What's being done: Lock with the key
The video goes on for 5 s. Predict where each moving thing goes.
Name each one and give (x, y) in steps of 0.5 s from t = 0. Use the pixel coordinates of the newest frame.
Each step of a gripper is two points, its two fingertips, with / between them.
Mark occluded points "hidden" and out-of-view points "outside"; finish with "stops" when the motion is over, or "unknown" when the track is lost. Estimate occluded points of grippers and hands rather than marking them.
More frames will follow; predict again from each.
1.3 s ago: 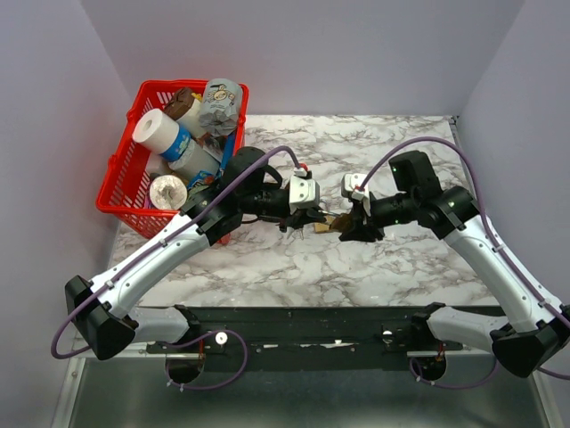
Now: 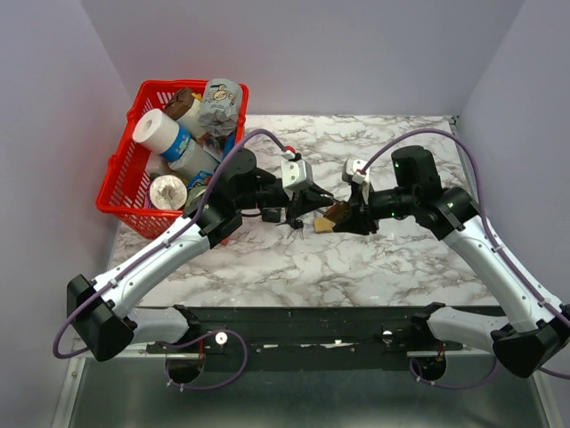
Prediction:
robot's left gripper: (337, 203)/(337, 204) (337, 200)/(337, 201) (343, 202)/(343, 203) (345, 202)/(345, 203) (335, 208)/(335, 214) (326, 213)/(325, 232) (322, 201)/(323, 219) (323, 210)/(323, 210) (324, 210)/(324, 210) stops

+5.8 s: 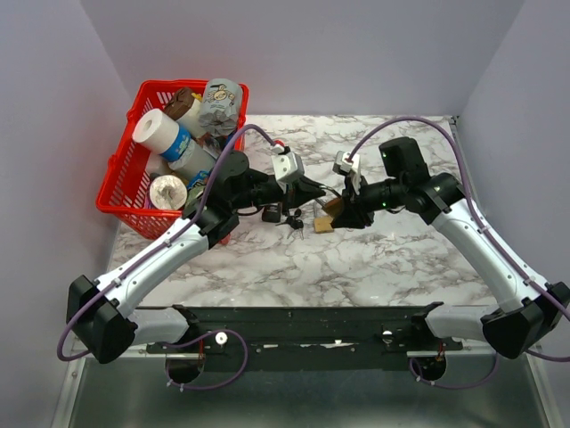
large brass padlock: (330, 202) (331, 197) (333, 192) (333, 184) (332, 174) (330, 175) (327, 179) (328, 191) (329, 204) (327, 194) (330, 181)
robot's left gripper: (330, 196)/(330, 196) (330, 193)/(330, 193) (323, 182)/(323, 182) (325, 186)/(325, 186) (319, 165)/(319, 165) (317, 160)/(317, 160) (313, 158)/(316, 170) (308, 170)/(310, 193) (320, 201)/(320, 207) (315, 195)/(315, 195) (319, 181)/(319, 181)
robot's right gripper: (329, 222)/(330, 217) (328, 221)/(330, 216) (328, 212)/(329, 206) (326, 218)/(330, 187) (328, 197)/(335, 167) (328, 189)/(329, 174) (328, 186)/(328, 181) (331, 203)/(331, 198) (330, 211)/(330, 206) (331, 209)/(332, 188) (334, 200)/(334, 185)

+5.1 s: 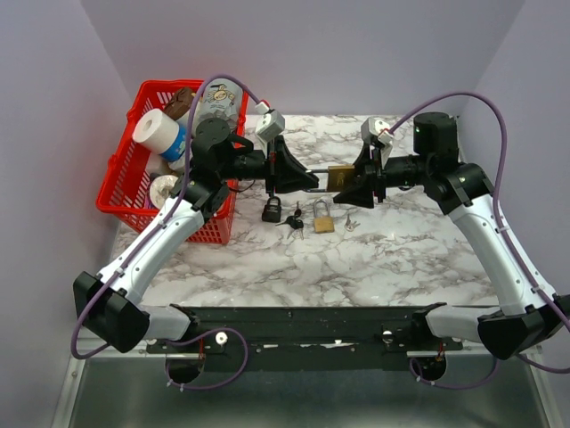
large brass padlock: (330, 178) (331, 183) (332, 184) (334, 184) (333, 182) (332, 193) (330, 205) (336, 193) (353, 171) (361, 157) (359, 159)
robot's left gripper: (319, 181)/(319, 181) (320, 185)/(320, 185) (320, 187)/(320, 187) (326, 187)/(326, 187) (331, 181)/(331, 181) (327, 193)/(327, 193) (323, 203)/(323, 203) (318, 172)/(324, 192) (326, 150)/(344, 148) (352, 162)/(370, 152) (358, 165)/(373, 157)
robot's right gripper: (333, 199)/(334, 184) (334, 197)/(334, 191) (334, 199)/(333, 194) (333, 199)/(332, 194) (330, 194)/(330, 189) (327, 221)/(326, 201) (332, 223)/(331, 213) (334, 213)/(335, 208) (349, 183)/(353, 180) (355, 171)/(360, 168) (353, 171)/(358, 168)

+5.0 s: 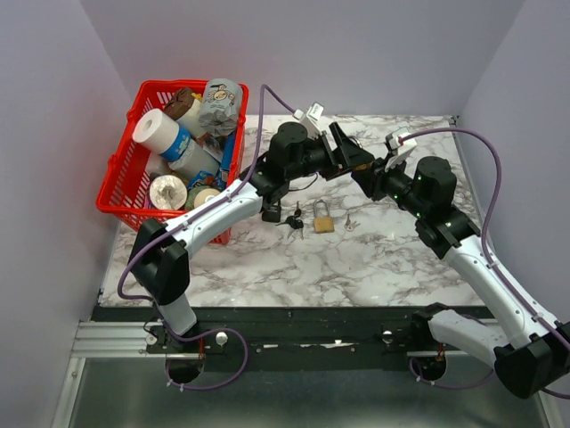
large brass padlock: (359, 159) (358, 159) (346, 150) (345, 150) (345, 149) (350, 144) (329, 122) (353, 169) (369, 209) (374, 222) (375, 222)
small silver key: hidden hidden (354, 169) (353, 170) (353, 168) (358, 161) (355, 179) (391, 174) hidden hidden hidden
robot's left gripper: (358, 165)/(373, 157) (358, 164)/(372, 156) (345, 153)/(359, 146) (346, 152)/(358, 147) (343, 152)/(356, 145) (345, 145)/(361, 135) (325, 126)/(339, 114) (350, 186)/(369, 179) (361, 221)/(381, 216) (366, 227)/(386, 222) (367, 225)/(386, 220)
robot's right gripper: (353, 171)/(358, 168) (349, 176)/(362, 168) (356, 182)/(367, 172) (351, 173)/(354, 170) (352, 169)/(352, 169) (356, 164)/(356, 164) (358, 183)/(358, 183) (402, 181)/(402, 181) (410, 208)/(410, 208) (411, 218)/(411, 218) (405, 216)/(405, 216)

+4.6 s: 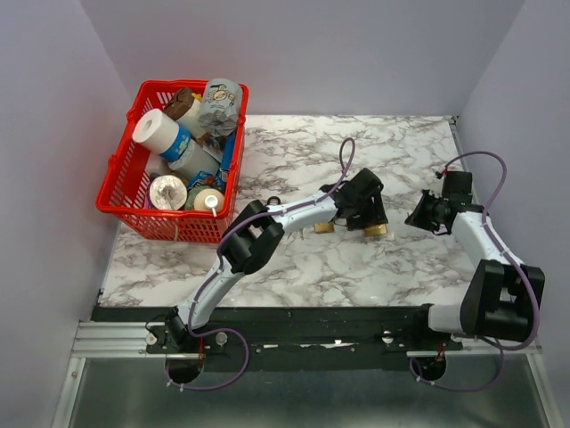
robot's left gripper: (366, 226)/(385, 221) (367, 225)/(387, 220) (367, 225)/(386, 220) (368, 222)/(392, 215) (368, 194)/(393, 189) (312, 163)/(337, 157) (307, 171)/(332, 165) (307, 170)/(331, 165) (304, 170)/(328, 164) (297, 167)/(323, 162) (243, 94)/(272, 94)
robot's right gripper: (408, 221)/(408, 221) (404, 217)/(404, 217) (402, 219)/(402, 219) (401, 219)/(401, 219) (402, 212)/(402, 212) (397, 220)/(397, 220) (394, 223)/(394, 223) (396, 226)/(396, 226) (393, 225)/(398, 227) (391, 219)/(407, 223) (397, 169)/(421, 169)

